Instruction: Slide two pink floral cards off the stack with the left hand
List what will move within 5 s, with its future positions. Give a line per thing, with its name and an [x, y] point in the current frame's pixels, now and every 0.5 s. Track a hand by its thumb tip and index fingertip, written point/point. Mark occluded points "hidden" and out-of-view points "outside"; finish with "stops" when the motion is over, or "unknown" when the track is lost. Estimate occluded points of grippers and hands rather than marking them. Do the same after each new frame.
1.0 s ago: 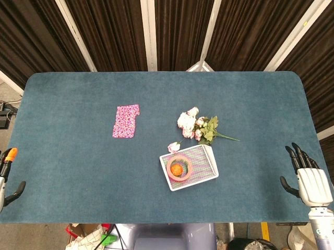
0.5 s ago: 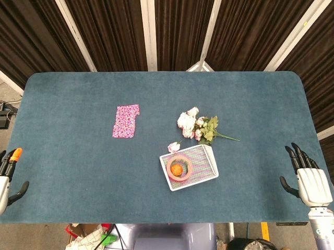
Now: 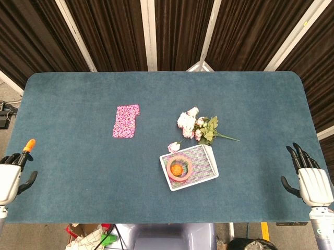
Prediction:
pink floral card: [123, 131] [123, 131] [123, 131] [123, 131] [123, 131] [124, 132] [121, 137] [117, 146] [115, 153] stops
left robot hand: [35, 172]/[33, 140] [56, 154]/[66, 131] [79, 141]/[89, 123] [101, 140]/[109, 125] [112, 144]/[119, 131] [116, 147]/[122, 134] [113, 152]/[118, 139] [108, 161]/[114, 147] [108, 165]/[115, 152] [117, 154]/[124, 141] [114, 145]/[119, 130]
right robot hand: [282, 177]/[287, 147] [283, 177]/[288, 146] [284, 176]/[289, 146] [285, 176]/[290, 145] [287, 176]/[294, 145] stops

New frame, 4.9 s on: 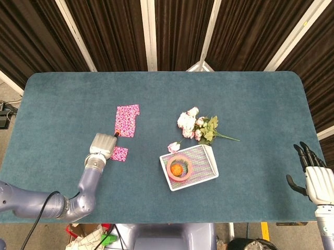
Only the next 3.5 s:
pink floral card: [125, 130] [125, 130] [122, 131] [110, 132] [98, 133] stops
left robot hand: [113, 145]/[118, 130] [119, 146]/[123, 132] [120, 146]/[122, 132] [109, 148]/[110, 134] [95, 147]/[95, 134] [89, 146]/[90, 130] [76, 156]/[80, 127] [38, 176]/[33, 142]

